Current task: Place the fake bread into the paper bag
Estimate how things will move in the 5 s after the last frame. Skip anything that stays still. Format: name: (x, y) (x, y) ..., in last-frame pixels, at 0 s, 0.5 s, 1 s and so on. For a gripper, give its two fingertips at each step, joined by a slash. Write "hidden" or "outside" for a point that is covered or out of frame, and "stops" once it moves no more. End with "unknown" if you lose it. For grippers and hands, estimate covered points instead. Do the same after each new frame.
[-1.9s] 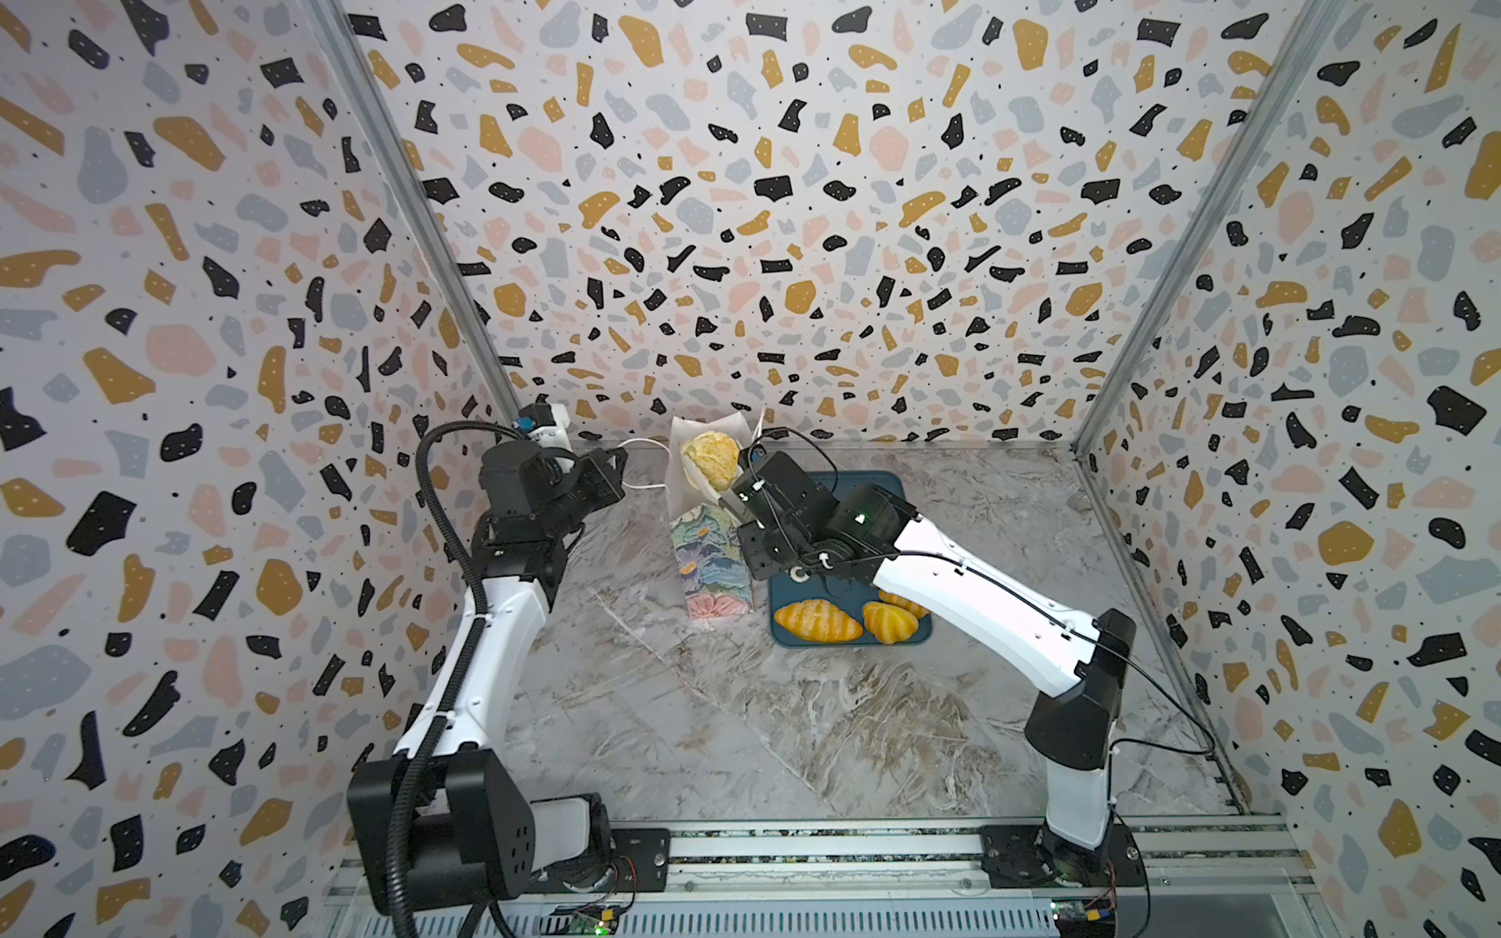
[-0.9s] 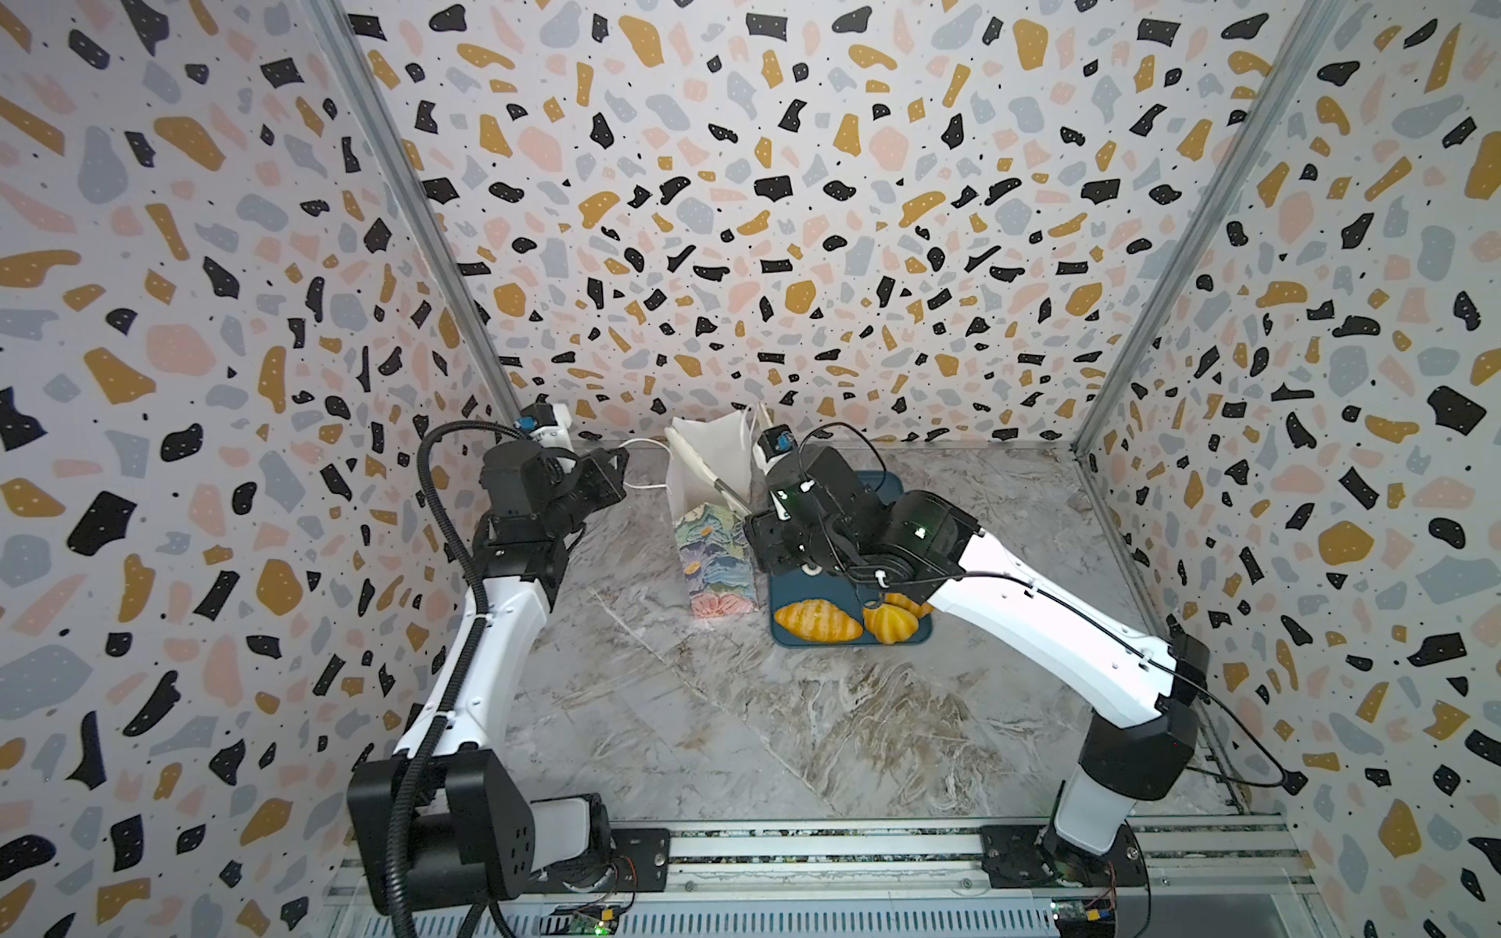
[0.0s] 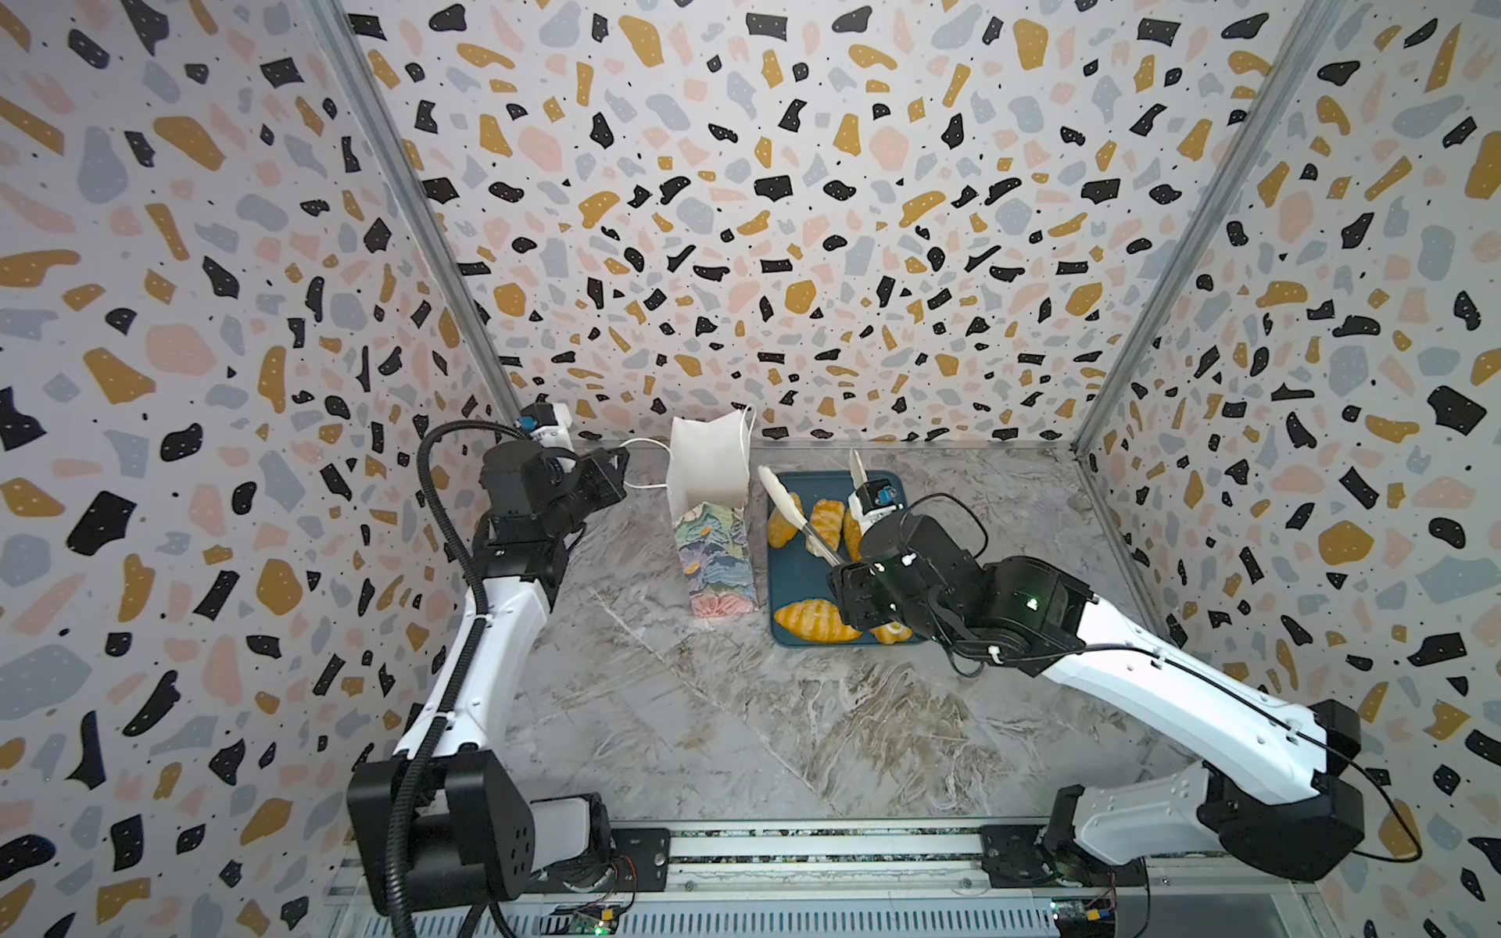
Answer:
robot's right gripper: (829, 578)/(869, 568) (872, 616)/(912, 609) (895, 637)/(934, 633) (913, 669)/(949, 665) (923, 693)/(957, 690) (919, 696)/(952, 695) (916, 705)/(950, 705) (910, 707)/(942, 709) (905, 700)/(937, 702) stops

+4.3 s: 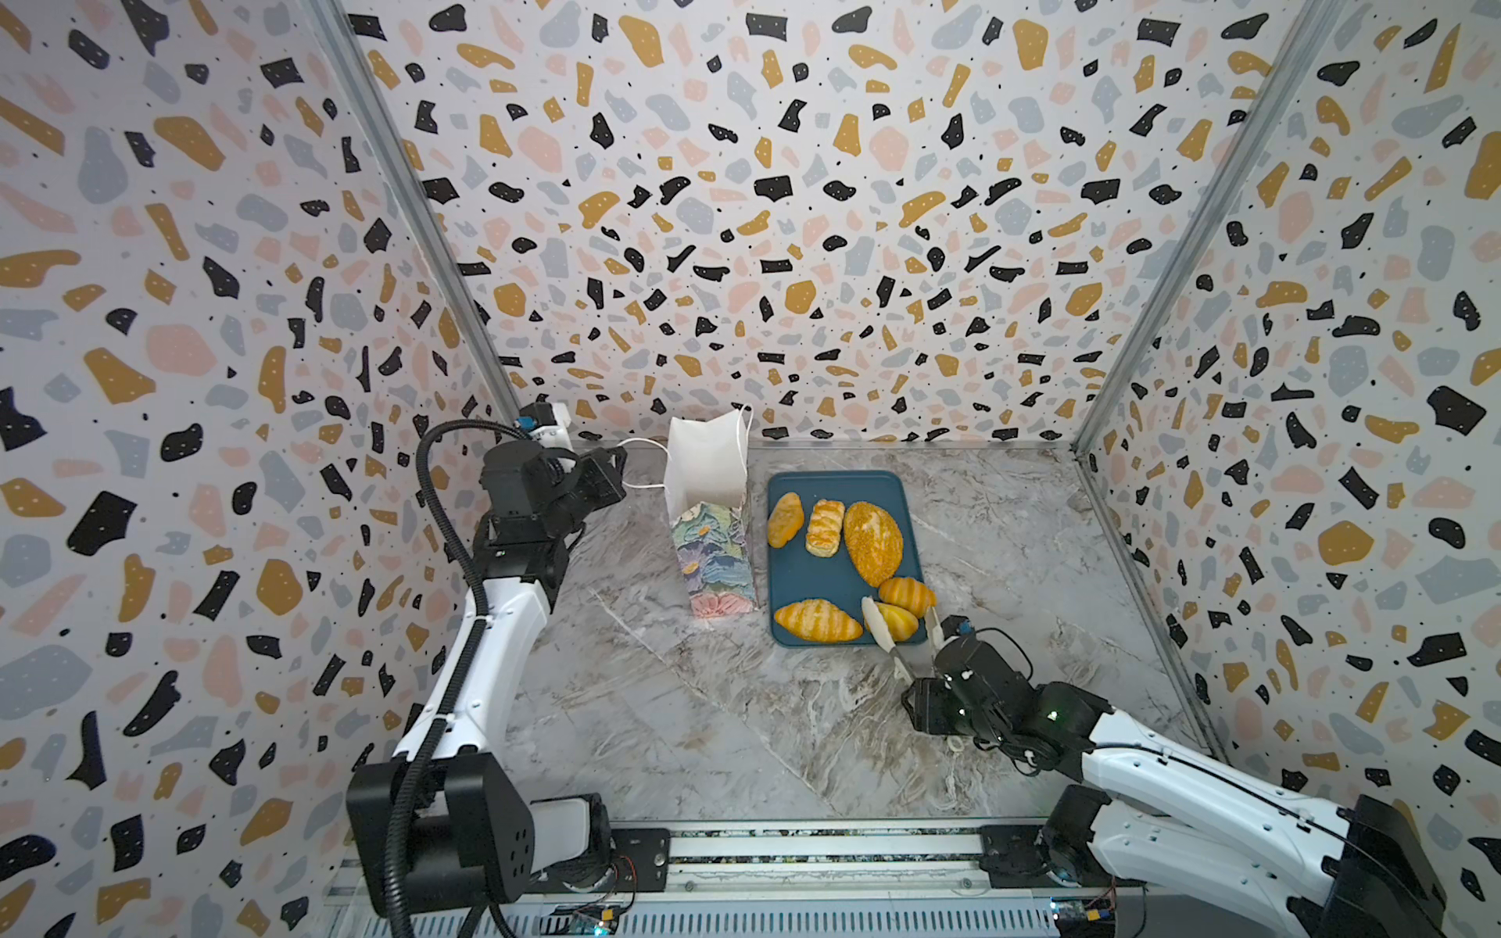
small striped bread roll: (889, 621) (889, 621) (890, 621) (895, 617) (900, 609) (903, 592) (890, 559) (875, 523) (861, 499) (837, 480) (808, 458)
robot's right gripper: (905, 698)/(936, 700) (904, 696)/(933, 699) (906, 696)/(926, 697) (911, 694)/(930, 696) (916, 687)/(932, 688) (915, 673)/(929, 674) (906, 642)/(921, 643) (894, 612)/(910, 611) (881, 588)/(896, 587) (859, 568)/(873, 567) (830, 549)/(845, 546)

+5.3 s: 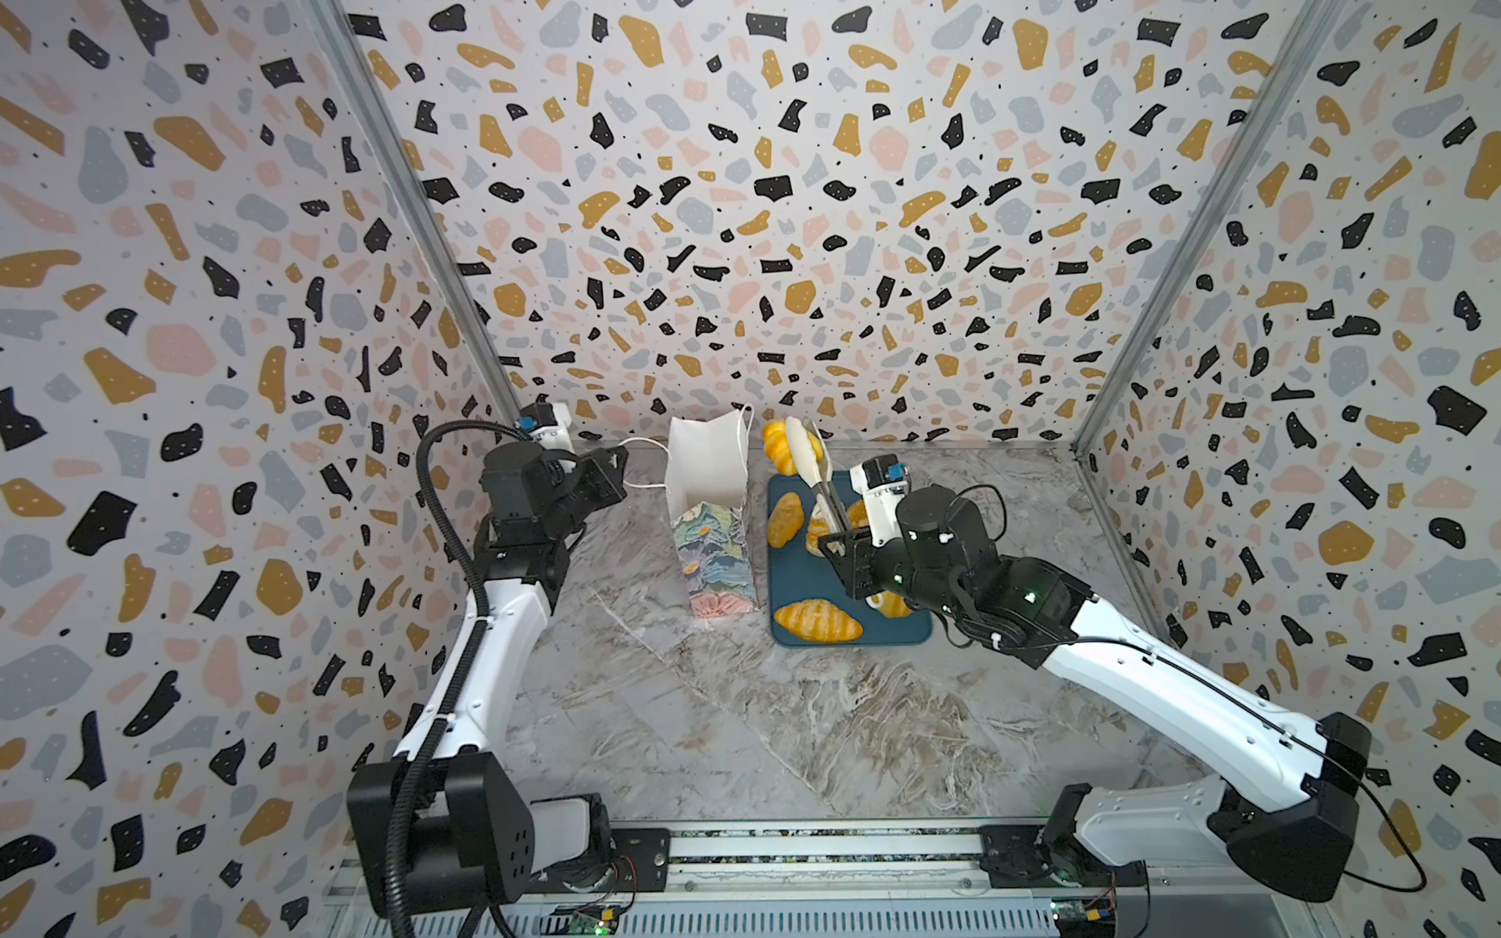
small striped bread roll: (795, 448) (753, 434) (718, 443) (704, 464) (704, 479) (704, 497) hidden hidden hidden hidden hidden
robot's right gripper: (819, 542)/(833, 539) (785, 529)/(800, 525) (754, 536)/(769, 531) (741, 551)/(755, 546) (745, 554)/(763, 548) (739, 551)/(767, 542) (748, 539)/(778, 529) (778, 548)/(808, 537) (815, 563)/(845, 554) (854, 593)/(884, 584) (858, 612)/(886, 602)

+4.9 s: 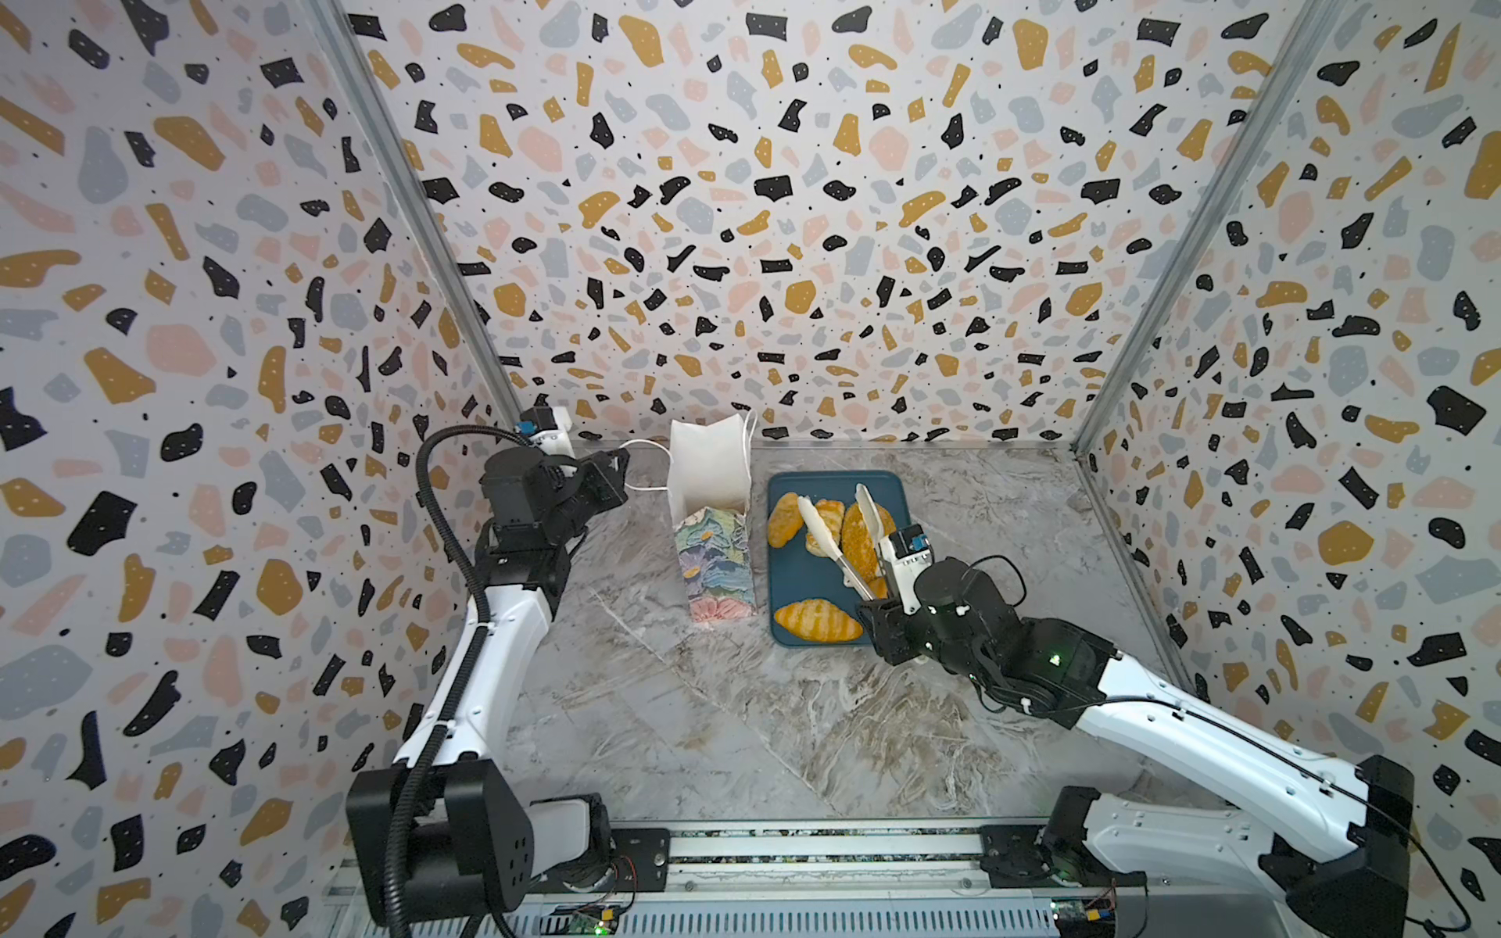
robot's right gripper: (857, 608)/(886, 599) (861, 633)/(888, 620) (866, 652)/(893, 638) (873, 667)/(899, 652) (877, 677)/(902, 661) (872, 690)/(897, 671) (865, 696)/(890, 675) (865, 689)/(891, 667) (863, 686)/(887, 664) (863, 679)/(879, 665) (868, 663)/(884, 649)

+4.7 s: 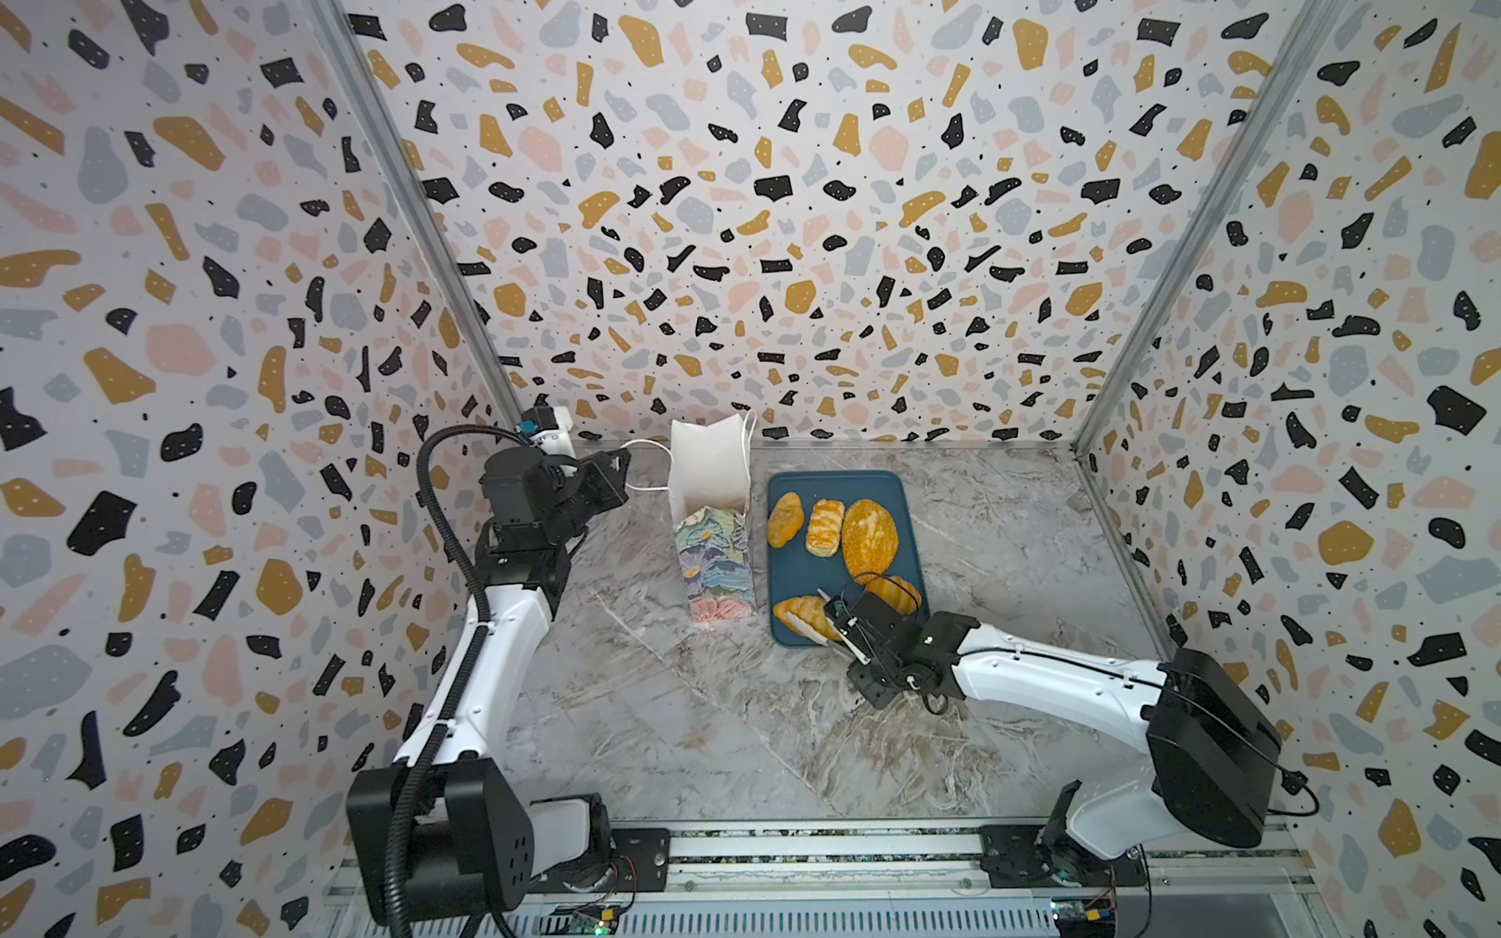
long striped croissant: (816, 619) (817, 602) (818, 580) (820, 537) (824, 508) (821, 480) (818, 437) (796, 405) (739, 396) (693, 395) (687, 410)
robot's right gripper: (863, 675)/(878, 661) (876, 656)/(891, 643) (864, 637)/(880, 625) (857, 604)/(875, 596) (857, 586)/(875, 579) (850, 566)/(869, 560) (843, 532)/(862, 527) (822, 502)/(841, 497) (771, 493)/(790, 486) (728, 487)/(747, 478) (717, 496)/(736, 489)

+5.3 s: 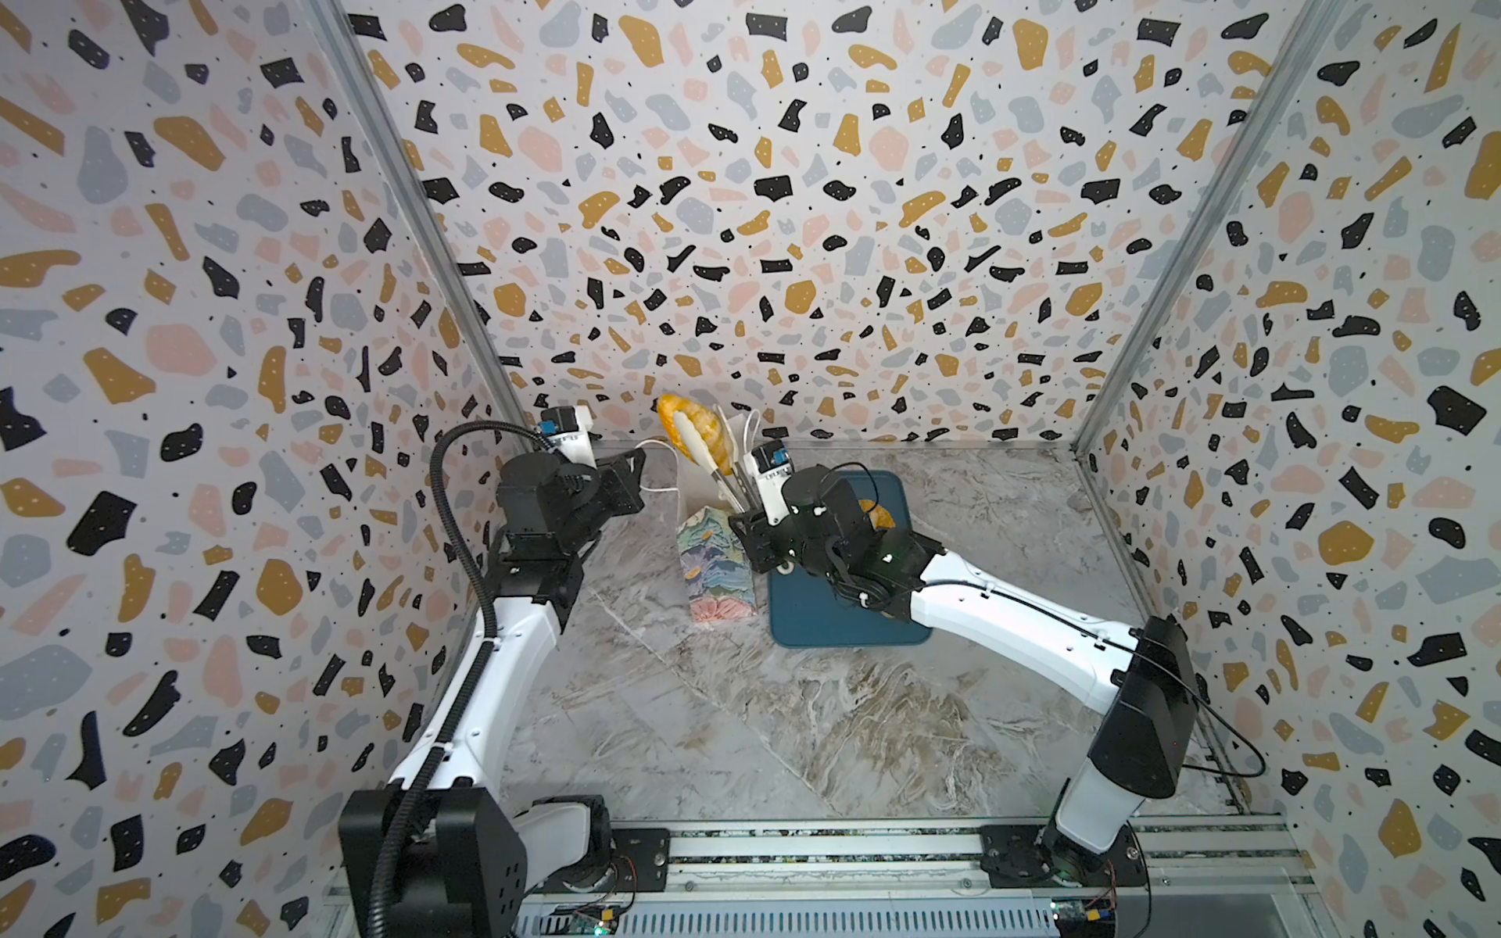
robot's right gripper: (731, 521)/(749, 514) (737, 521)/(764, 511) (736, 520)/(767, 509) (774, 499)/(807, 488) (849, 525)/(884, 516) (887, 577)/(922, 567) (904, 605)/(939, 596) (911, 630)/(945, 623) (915, 653)/(949, 647) (910, 668)/(943, 662) (911, 675)/(944, 669)

